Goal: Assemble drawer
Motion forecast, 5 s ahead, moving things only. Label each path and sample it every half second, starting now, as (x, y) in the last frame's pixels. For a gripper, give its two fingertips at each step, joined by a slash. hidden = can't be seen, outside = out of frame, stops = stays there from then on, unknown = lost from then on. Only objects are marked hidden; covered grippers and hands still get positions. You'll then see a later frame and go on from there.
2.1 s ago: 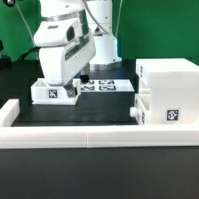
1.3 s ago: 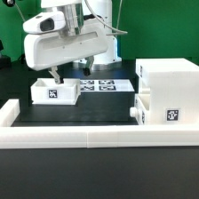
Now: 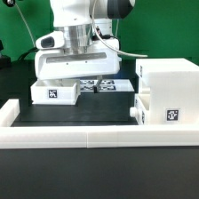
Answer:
white drawer with knob: (55, 91) (55, 91) (59, 92) (59, 92) (65, 84) (70, 84) (74, 85) (79, 86) (87, 85) (101, 88) (109, 89)
gripper: (66, 95)/(92, 92) (69, 95)/(89, 94) (77, 94)/(81, 94) (78, 94)/(80, 94) (83, 84)/(85, 83) (84, 82)/(86, 82) (85, 83)/(86, 83) (83, 84)/(84, 83) (85, 83)/(85, 83) (95, 87)/(96, 86) (108, 87)/(108, 87)

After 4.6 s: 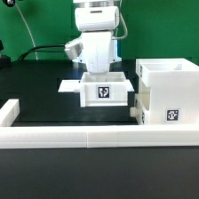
white drawer with knob: (104, 89) (110, 89) (121, 92) (124, 93) (123, 93) (124, 93) (124, 94) (123, 94) (124, 94) (126, 94) (126, 94)
gripper: (99, 87)/(99, 87) (107, 87)/(107, 87) (117, 89)/(117, 89) (119, 90)/(119, 90) (118, 89)/(118, 89) (118, 90)/(118, 89) (119, 90)/(119, 89) (117, 90)/(117, 90) (117, 90)/(117, 90) (120, 90)/(120, 90) (122, 91)/(122, 90)

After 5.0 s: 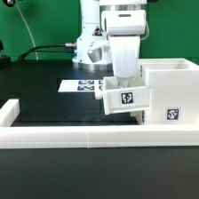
white drawer with knob: (126, 94) (118, 94) (119, 95) (114, 95) (105, 102) (94, 111) (95, 113) (95, 113) (95, 113) (96, 112) (99, 107)
gripper: (122, 91)/(122, 90) (116, 92)/(116, 91) (120, 92)/(120, 91) (118, 92)/(118, 92) (96, 95)/(96, 94) (95, 102)/(95, 101) (94, 106)/(96, 97) (91, 110)/(96, 98) (89, 111)/(94, 99) (91, 105)/(92, 104) (91, 105)/(92, 104)

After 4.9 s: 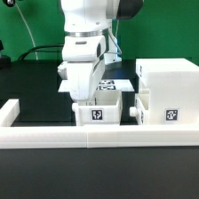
white drawer with knob: (98, 109) (104, 99) (105, 98) (107, 96) (111, 95) (118, 95) (123, 92) (123, 93) (109, 108) (109, 115) (109, 115)
gripper: (91, 105)/(92, 104) (91, 98)/(91, 97) (91, 95)/(91, 94) (93, 92)/(93, 91) (95, 93)/(95, 92) (103, 91)/(103, 90) (107, 90)/(107, 89) (107, 89)/(107, 87) (111, 89)/(111, 88) (111, 89)/(111, 89) (111, 94)/(110, 85)

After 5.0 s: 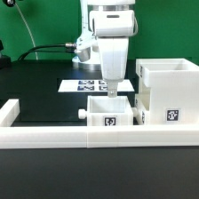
white drawer with knob: (109, 115) (109, 115) (109, 115) (108, 113) (109, 108) (109, 103) (109, 98) (112, 95) (117, 92) (121, 91) (124, 91)
gripper: (111, 94)/(110, 85) (103, 106)/(102, 94) (102, 114)/(100, 101) (99, 111)/(99, 105) (99, 108)/(99, 107) (99, 98)/(99, 97) (99, 91)/(99, 90) (99, 89)/(99, 89) (108, 88)/(108, 87) (109, 88)/(109, 87) (114, 87)/(114, 86)

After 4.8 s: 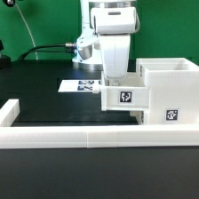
white drawer with knob: (124, 91) (125, 92) (125, 92) (128, 92) (132, 92) (134, 92) (134, 92) (134, 92) (134, 92) (142, 92) (149, 92)
gripper: (112, 87)/(112, 87) (114, 88)/(114, 87) (115, 88)/(115, 88) (116, 89)/(116, 88) (122, 89)/(122, 88) (124, 91)/(122, 84) (123, 77)/(119, 69) (94, 67)/(92, 59) (81, 87)/(79, 77) (103, 99)/(103, 87) (122, 98)/(123, 85)

